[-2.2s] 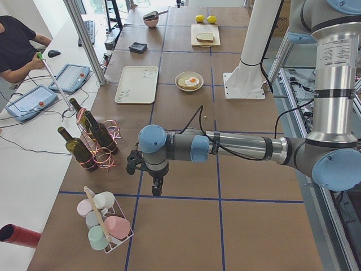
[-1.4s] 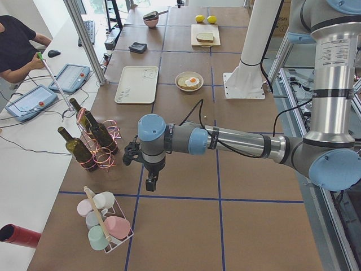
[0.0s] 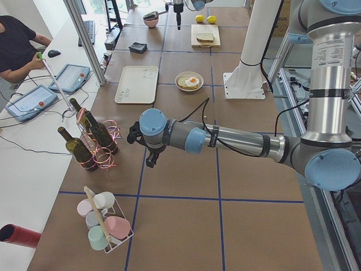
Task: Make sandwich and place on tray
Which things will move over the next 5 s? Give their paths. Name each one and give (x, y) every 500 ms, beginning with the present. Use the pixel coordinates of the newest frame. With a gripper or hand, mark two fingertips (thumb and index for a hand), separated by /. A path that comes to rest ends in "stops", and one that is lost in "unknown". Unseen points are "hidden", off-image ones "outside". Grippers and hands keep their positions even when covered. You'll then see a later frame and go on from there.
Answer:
reacher stick with green handle: (56, 84) (57, 84) (59, 81) (62, 78) stops
human hand: (39, 53)/(45, 61) (39, 53)/(45, 60) (37, 52)/(44, 60) (35, 52)/(43, 60) stops
robot's left gripper: (154, 164)/(162, 147) (152, 164)/(161, 147) (152, 162)/(161, 145) (153, 158)/(162, 142) (153, 158)/(162, 141) (153, 157)/(162, 140) stops
robot's right gripper: (182, 41)/(183, 37) (189, 43)/(191, 39) (198, 36)/(198, 32) (201, 36)/(202, 33) (204, 38)/(205, 35) (205, 39)/(206, 36) (206, 39)/(206, 37) (206, 38)/(207, 38) (207, 38)/(207, 37) (207, 37)/(207, 37) (203, 38)/(203, 38)

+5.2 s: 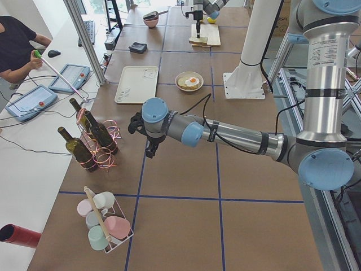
plain bread slice: (198, 41) (190, 50) (187, 63) (186, 71) (187, 76) (188, 77) stops
robot's left gripper: (153, 154)/(162, 138) (153, 154)/(162, 138) (153, 154)/(162, 138) (153, 154)/(162, 138) (153, 154)/(162, 138) (153, 155)/(162, 138) (153, 155)/(162, 138) (154, 152)/(163, 136) (165, 127)/(169, 112) (185, 102)/(185, 89) (195, 97)/(195, 87)
robot's right gripper: (200, 41)/(200, 41) (191, 51)/(191, 51) (187, 64)/(187, 64) (187, 73)/(187, 73) (190, 76)/(190, 76) (190, 76)/(190, 76) (190, 77)/(190, 76) (189, 77)/(190, 74) (186, 66)/(188, 64) (185, 50)/(188, 48) (188, 46)/(190, 43)

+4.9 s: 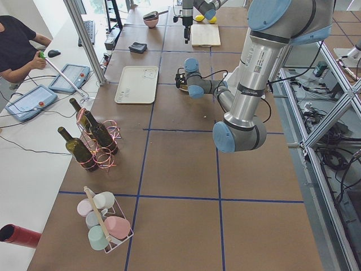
plain bread slice: (188, 78) (188, 78) (188, 78) (187, 77) (185, 76) (183, 75) (171, 76) (156, 77) (145, 78) (142, 77) (140, 77)
round plate with egg toast: (189, 82) (189, 82) (189, 81) (188, 80) (186, 79) (184, 78) (171, 79) (156, 80) (145, 81) (142, 80) (141, 80)
robot's left gripper: (194, 98)/(194, 87) (195, 95)/(195, 89) (192, 92)/(193, 88) (191, 93)/(191, 90) (190, 93)/(190, 91) (185, 86)/(185, 86) (162, 79)/(162, 78) (151, 86)/(151, 86) (148, 90)/(148, 89) (146, 90)/(145, 88) (143, 97)/(141, 90)
robot's right gripper: (188, 46)/(190, 43) (188, 46)/(190, 43) (188, 46)/(190, 43) (188, 46)/(190, 43) (188, 46)/(190, 43) (189, 45)/(191, 41) (191, 43)/(193, 39) (193, 41)/(194, 38) stops

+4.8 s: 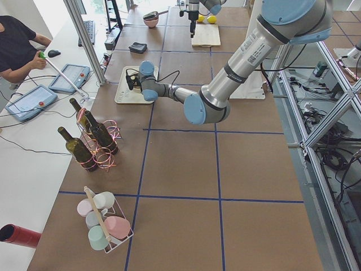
robot's left gripper: (143, 92)/(141, 87) (144, 105)/(143, 97) (139, 138)/(143, 130) (132, 170)/(137, 160) (142, 180)/(148, 166) (152, 187)/(159, 167) (159, 189)/(165, 169) (159, 188)/(166, 168) (159, 190)/(165, 170) (160, 191)/(166, 172) (162, 189)/(166, 168)
robot's right gripper: (193, 41)/(194, 38) (187, 35)/(189, 32) (182, 21)/(183, 17) (183, 12)/(183, 8) (184, 10)/(183, 6) (184, 9)/(184, 4) (183, 8)/(183, 4) (180, 9)/(180, 4) stops

